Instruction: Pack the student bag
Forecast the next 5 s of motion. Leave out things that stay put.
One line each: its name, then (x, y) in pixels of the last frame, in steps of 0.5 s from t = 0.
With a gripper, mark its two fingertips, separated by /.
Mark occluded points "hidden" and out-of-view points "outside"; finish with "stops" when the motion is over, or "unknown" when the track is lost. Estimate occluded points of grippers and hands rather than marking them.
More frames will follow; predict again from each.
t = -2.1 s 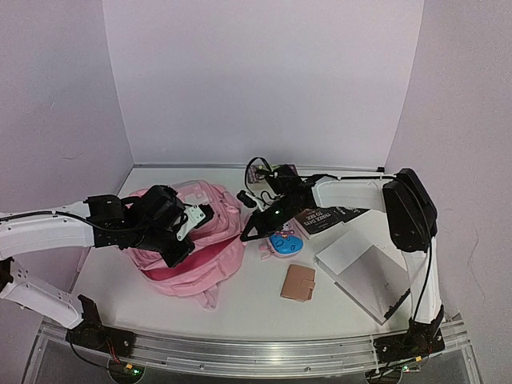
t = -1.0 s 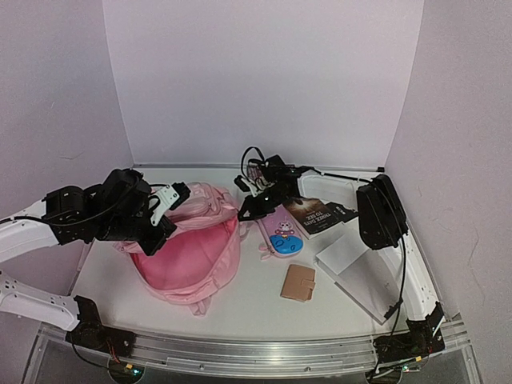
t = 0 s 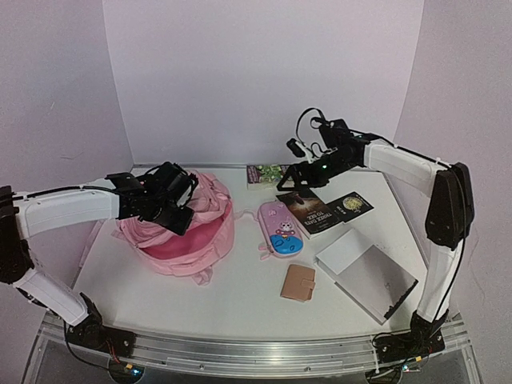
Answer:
large grey and white book: (366, 274) (366, 274) (366, 274) (365, 275) (364, 276) (367, 278) (366, 276) (364, 266) (358, 261) (353, 255) (347, 243)
left gripper: (189, 224)/(185, 228) (221, 224)/(216, 233) (284, 226)/(282, 232) (324, 241)/(322, 246) (327, 249)/(322, 254) (329, 253)/(323, 258) (330, 248)/(323, 254) (332, 232)/(326, 238) (326, 227)/(321, 233) (319, 223)/(315, 229) (317, 219)/(313, 224)
right gripper: (278, 186)/(280, 190) (356, 220)/(360, 223) (378, 239)/(381, 241) (371, 250)/(375, 253) (366, 250)/(370, 253) (366, 250)/(370, 253) (373, 216)/(375, 218) (378, 213)/(378, 221) (373, 217)/(371, 231) (362, 220)/(361, 231) (353, 214)/(356, 218)

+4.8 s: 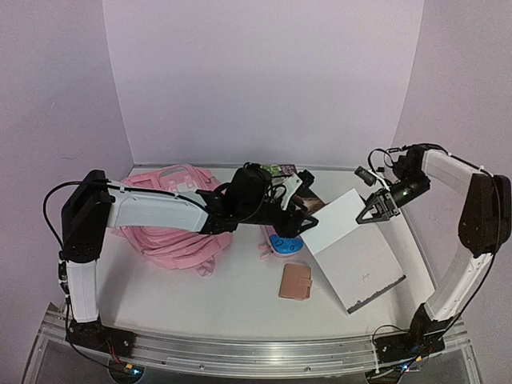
large grey and white book: (352, 250) (342, 235) (326, 215) (299, 179) (277, 149) (278, 142) (280, 142) (276, 146) (259, 145) (259, 144) (267, 140)
left gripper: (318, 221)/(314, 227) (314, 216)/(310, 221) (302, 203)/(298, 207) (270, 173)/(267, 176) (245, 147)/(242, 151) (244, 139)/(241, 144) (245, 140)/(241, 145) (241, 147)/(238, 151) (228, 146)/(226, 150) (227, 144)/(224, 148) (229, 140)/(226, 144)
right gripper: (357, 220)/(360, 223) (349, 208)/(353, 211) (344, 195)/(348, 198) (346, 179)/(348, 182) (346, 165)/(347, 169) (339, 160)/(338, 171) (336, 162)/(337, 167) (334, 153)/(336, 163) (337, 158)/(341, 174) (335, 151)/(338, 169) (331, 135)/(329, 154)

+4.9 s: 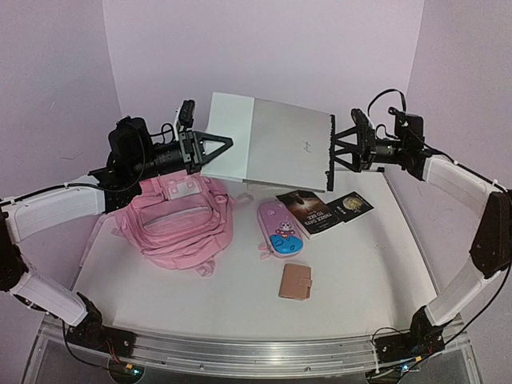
large grey and white book: (270, 143) (258, 133) (251, 127) (261, 135) (261, 139) (274, 142) (281, 179) (281, 201) (280, 219) (275, 227) (270, 219)
left gripper: (233, 142)/(230, 146) (220, 134)/(218, 139) (212, 130)/(210, 134) (222, 136)/(219, 141) (223, 138)/(220, 143) (200, 154)/(187, 161) (205, 213)/(196, 219) (202, 230)/(193, 233) (197, 241)/(188, 240) (196, 243)/(188, 242) (200, 227)/(196, 228)
right gripper: (331, 138)/(330, 156) (329, 130)/(325, 148) (324, 124)/(320, 141) (308, 127)/(314, 140) (301, 137)/(306, 141) (311, 140)/(315, 145) (312, 175)/(315, 181) (310, 195)/(313, 200) (307, 211)/(311, 216) (301, 218)/(306, 224) (292, 210)/(298, 215)

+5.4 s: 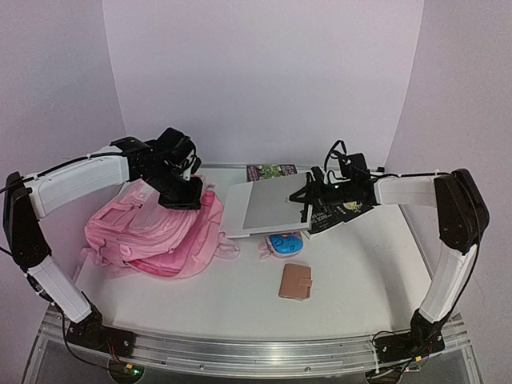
pink backpack: (156, 230) (159, 233) (163, 235) (171, 231) (179, 231) (180, 231) (176, 230) (174, 231) (171, 231) (164, 233) (157, 236)
large grey and white book: (267, 206) (277, 182) (281, 163) (242, 198) (205, 219) (182, 228) (172, 230) (174, 235) (173, 234) hidden hidden
left gripper: (199, 206)/(195, 208) (193, 192)/(189, 195) (188, 179)/(185, 182) (197, 173)/(194, 177) (204, 171)/(200, 175) (206, 172)/(203, 175) (205, 173)/(202, 176) (200, 176)/(197, 179) (198, 180)/(195, 183) (202, 199)/(198, 202) (207, 219)/(202, 221)
right gripper: (289, 198)/(294, 203) (302, 175)/(307, 180) (310, 158)/(314, 163) (268, 189)/(274, 195) (228, 210)/(234, 216) (204, 221)/(211, 228) (195, 219)/(204, 231) (198, 217)/(216, 240) (204, 214)/(221, 231) (219, 204)/(234, 219) (233, 194)/(246, 208)

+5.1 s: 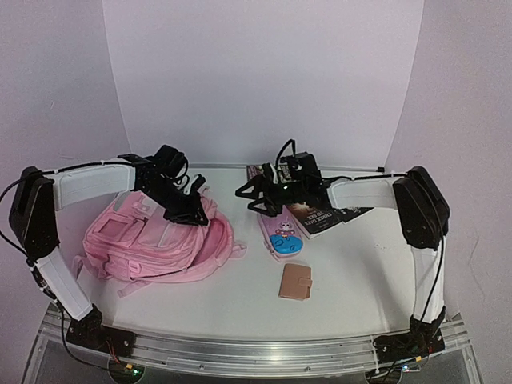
purple and green paperback: (273, 176) (273, 176) (273, 176) (273, 176) (271, 176) (268, 176) (263, 176) (258, 178) (257, 183) (256, 182) (253, 180)
pink and blue pencil case: (279, 229) (279, 229) (279, 229) (279, 229) (278, 229) (275, 229) (272, 229) stops
left gripper: (207, 222)/(202, 224) (224, 205)/(212, 200) (242, 181)/(236, 167) (247, 185)/(241, 169) (245, 180)/(238, 165) (247, 175)/(240, 162) (244, 178)/(237, 165) (231, 184)/(224, 170) (230, 187)/(223, 172) (231, 187)/(222, 172) (232, 175)/(222, 161)
right gripper: (235, 193)/(248, 206) (281, 167)/(294, 179) (298, 168)/(311, 178) (297, 170)/(306, 179) (292, 174)/(300, 183) (285, 176)/(294, 184) (280, 178)/(288, 187) (277, 182)/(284, 190) (277, 185)/(283, 198) (274, 179)/(282, 191) (272, 171)/(279, 179)

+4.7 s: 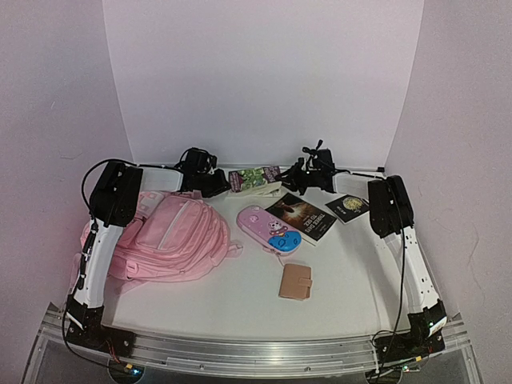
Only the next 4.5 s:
purple and green paperback: (255, 181) (251, 180) (251, 149) (252, 131) (252, 128) (251, 125) (253, 127) (250, 163) (245, 182) (246, 188)
left gripper: (231, 187)/(222, 171) (233, 165)/(222, 152) (228, 154)/(213, 141) (228, 148)/(215, 156) (238, 146)/(225, 158) (230, 140)/(223, 149) (226, 143)/(222, 149) (222, 169)/(217, 177) (219, 184)/(213, 192) (218, 189)/(212, 197)
right gripper: (274, 177)/(282, 185) (270, 166)/(276, 175) (275, 132)/(281, 142) (282, 114)/(291, 125) (286, 109)/(294, 122) (287, 104)/(294, 119) (291, 114)/(299, 130) (310, 119)/(306, 141) (315, 136)/(308, 167) (317, 158)/(321, 176)

